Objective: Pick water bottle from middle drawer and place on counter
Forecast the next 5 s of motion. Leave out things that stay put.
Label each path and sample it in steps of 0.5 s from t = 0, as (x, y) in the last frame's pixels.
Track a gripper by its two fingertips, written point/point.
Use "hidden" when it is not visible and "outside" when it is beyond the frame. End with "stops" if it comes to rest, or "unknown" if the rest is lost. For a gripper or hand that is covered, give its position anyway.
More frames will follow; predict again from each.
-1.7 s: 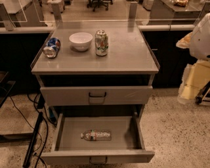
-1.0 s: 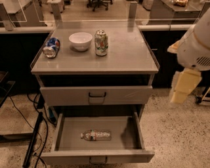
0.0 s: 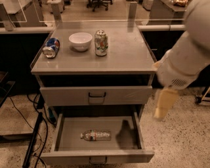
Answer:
robot gripper with yellow fingers: (158, 119)/(154, 66) (144, 130)/(141, 82) (135, 137)/(133, 92) (128, 141)/(127, 99) (121, 145)/(121, 107) (121, 146)/(122, 108) (118, 144)/(121, 109) (115, 141)/(120, 110) (113, 141)/(118, 111) (109, 141)/(115, 112) (103, 141)/(109, 113)

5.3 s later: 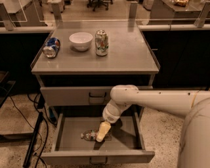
robot gripper with yellow fingers: (99, 141)/(105, 114) (97, 142)/(103, 116) (96, 144)/(102, 118) (96, 145)/(101, 121) (95, 147)/(101, 123) (95, 148)/(100, 124) (94, 149)/(100, 125) (94, 149)/(99, 126) (95, 146)/(98, 132) (96, 144)/(98, 134) (100, 141)/(103, 132)

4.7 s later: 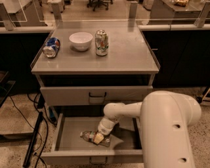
clear plastic water bottle: (96, 138) (102, 134) (106, 132) (111, 131) (117, 130) (122, 128) (130, 122) (137, 116) (140, 114) (143, 111) (146, 105)
robot gripper with yellow fingers: (96, 143)/(98, 135) (102, 140)/(105, 131) (106, 139)/(109, 129) (110, 137)/(114, 128) (116, 136)/(119, 126) (121, 134)/(124, 124) (128, 128)/(132, 118) (134, 122)/(138, 112) (137, 120)/(141, 110) (140, 117)/(144, 107) (143, 111)/(147, 101)

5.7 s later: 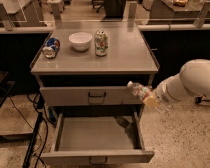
clear plastic water bottle: (149, 97) (150, 86) (152, 75) (152, 66) (153, 62) (151, 55) (148, 53) (145, 52) (140, 49) (137, 49) (135, 49)
robot gripper with yellow fingers: (146, 103)/(151, 93) (147, 92)/(152, 82) (147, 81)/(153, 70) (148, 72)/(153, 62) (148, 67)/(153, 57) (145, 60)/(151, 50) (143, 58)/(148, 48) (140, 56)/(146, 47) (136, 52)/(141, 43) (132, 52)/(137, 44) (130, 52)/(135, 43)

